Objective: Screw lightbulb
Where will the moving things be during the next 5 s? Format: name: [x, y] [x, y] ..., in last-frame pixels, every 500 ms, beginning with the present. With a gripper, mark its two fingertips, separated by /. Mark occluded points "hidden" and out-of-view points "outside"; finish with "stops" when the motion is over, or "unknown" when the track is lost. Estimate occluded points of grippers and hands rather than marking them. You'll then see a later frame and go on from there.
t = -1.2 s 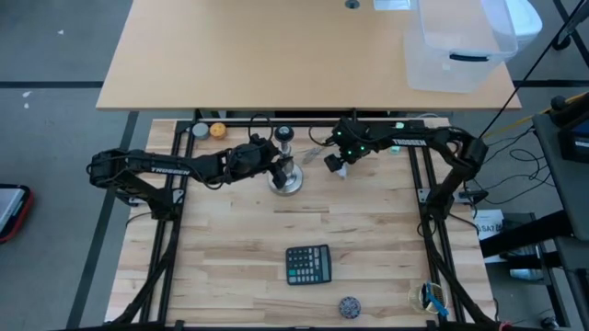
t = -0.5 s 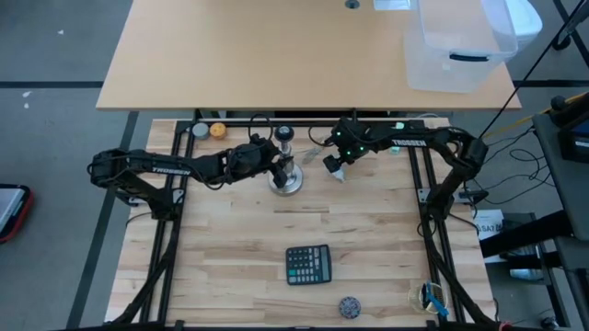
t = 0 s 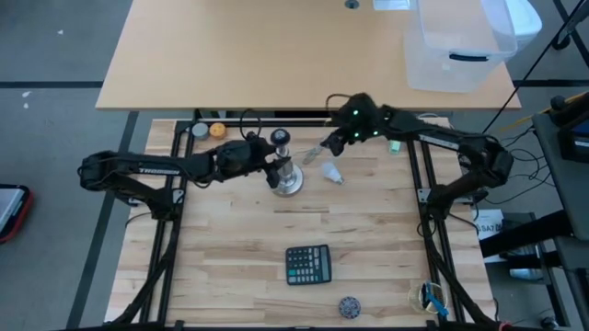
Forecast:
silver lamp base with black socket: [284, 165] [287, 169] [289, 174] [292, 178] [292, 183] stops
robot's left gripper: [285, 146]/[291, 156] [253, 135]/[257, 144] [276, 149]/[280, 158] [296, 159]/[298, 168] [296, 155]/[299, 171] [258, 146]/[261, 156] [223, 138]/[223, 139] [229, 152]/[229, 152] [233, 158]/[233, 158] [236, 166]/[236, 166] [237, 169]/[237, 169]
robot's right gripper: [320, 146]/[330, 137] [341, 121]/[345, 111] [347, 111]/[348, 110] [347, 111]/[348, 110] [347, 113]/[348, 112] [342, 121]/[342, 121] [364, 116]/[364, 116] [374, 140]/[374, 140] [366, 153]/[366, 153] [366, 166]/[366, 166] [373, 168]/[373, 168]

